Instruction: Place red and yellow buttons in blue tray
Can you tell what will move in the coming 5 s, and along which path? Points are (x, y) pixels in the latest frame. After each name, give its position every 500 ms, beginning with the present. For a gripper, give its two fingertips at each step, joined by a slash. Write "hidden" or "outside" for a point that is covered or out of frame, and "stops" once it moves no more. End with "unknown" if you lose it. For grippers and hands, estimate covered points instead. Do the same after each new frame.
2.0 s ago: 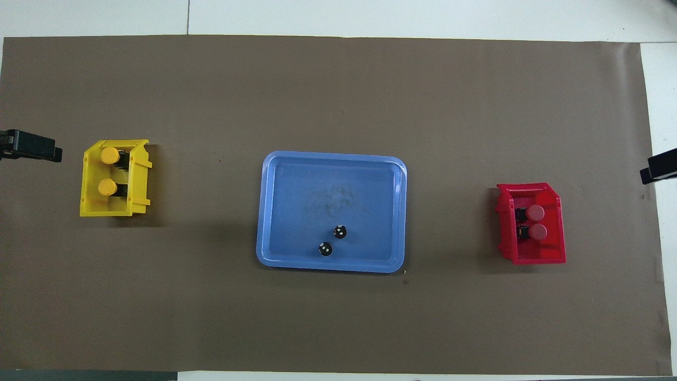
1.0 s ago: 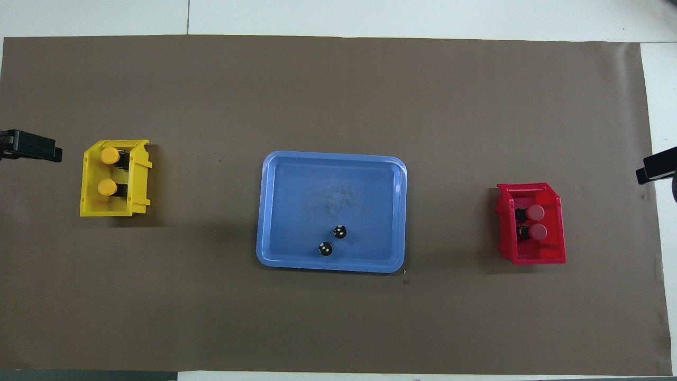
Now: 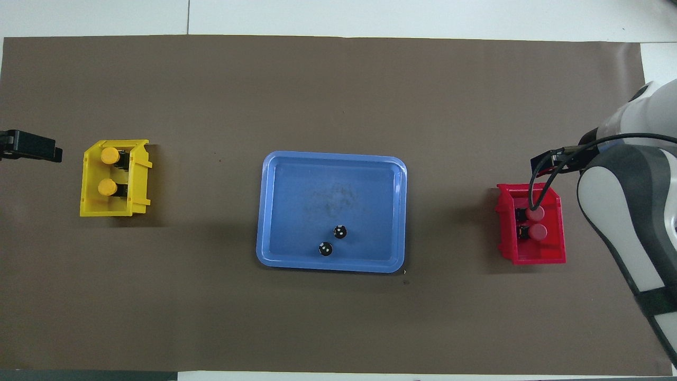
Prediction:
red push button: (531, 214) (531, 214) (531, 214) (531, 214) (535, 210) (546, 191) (438, 176) hidden hidden (343, 199) (343, 199)
robot's left gripper: (54, 154)/outside (54, 154)/outside (54, 154)/outside (54, 154)/outside (54, 154)/outside (56, 154)/outside (61, 159)/(5, 158) (91, 160)/(47, 162) (120, 150)/(91, 151) stops
robot's right gripper: (578, 172)/(535, 174) (550, 195)/(522, 196) (544, 206)/(517, 208) (543, 210)/(518, 212) (541, 211)/(524, 213) (571, 186)/(551, 189) (468, 165)/(448, 164) (363, 188)/(345, 186) (359, 195)/(341, 193) (354, 199)/(333, 197) (407, 174)/(369, 171)

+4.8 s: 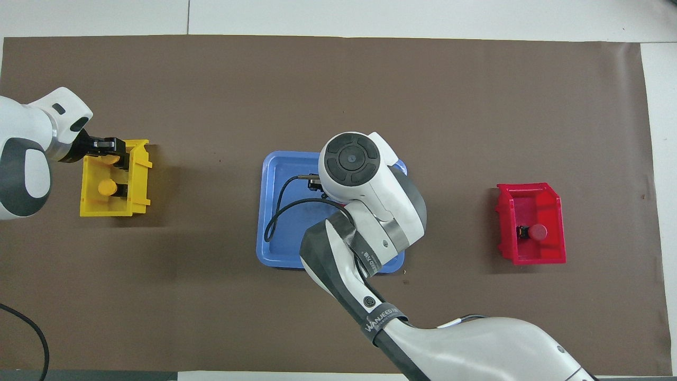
red push button: (533, 232) hidden (533, 232) (533, 232) (533, 232) (533, 232) (533, 232) (533, 232) (523, 197) (422, 183) (394, 186)
yellow push button: (114, 158) (114, 158) (114, 158) (99, 139) (230, 158) (294, 181) (308, 191) stops
robot's left gripper: (120, 150)/(94, 151) (120, 152)/(95, 153) (113, 154)/(96, 155) (80, 135)/(60, 137) (249, 146)/(230, 150) (301, 174)/(283, 177) (313, 186)/(296, 188) (321, 185)/(286, 190) (211, 154)/(166, 163) (120, 153)/(82, 157) (106, 170)/(76, 173)
robot's right gripper: (365, 188)/(331, 184) (500, 185)/(457, 185) (573, 219)/(534, 222) (567, 223)/(537, 227) (554, 218)/(530, 221) (548, 223)/(524, 226) (545, 228)/(523, 231) (542, 228)/(525, 230) (551, 196)/(532, 199) (426, 177)/(406, 176) (395, 185)/(377, 183)

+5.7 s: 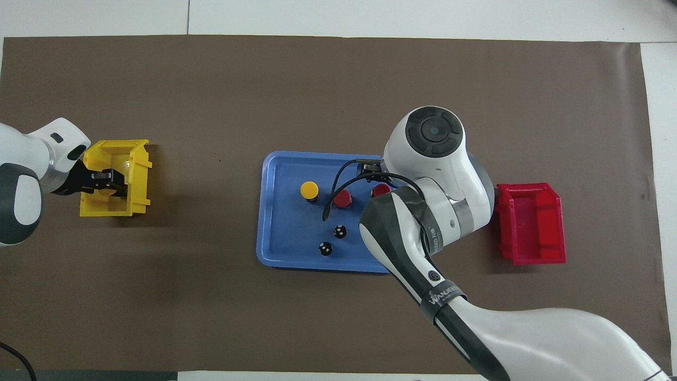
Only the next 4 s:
yellow push button: (111, 188) (101, 181) (187, 175) (256, 186) (278, 192) stops
robot's left gripper: (119, 185)/(90, 188) (107, 182)/(89, 183) (174, 161)/(153, 163) (261, 180)/(243, 183) (283, 187)/(266, 189) (282, 187)/(265, 189) (285, 189)/(260, 192) (255, 166)/(210, 171) (132, 154)/(80, 154)
robot's right gripper: (413, 182)/(373, 177) (540, 161)/(489, 152) outside/(619, 166) outside/(650, 179) outside/(656, 181) outside/(652, 181) stops

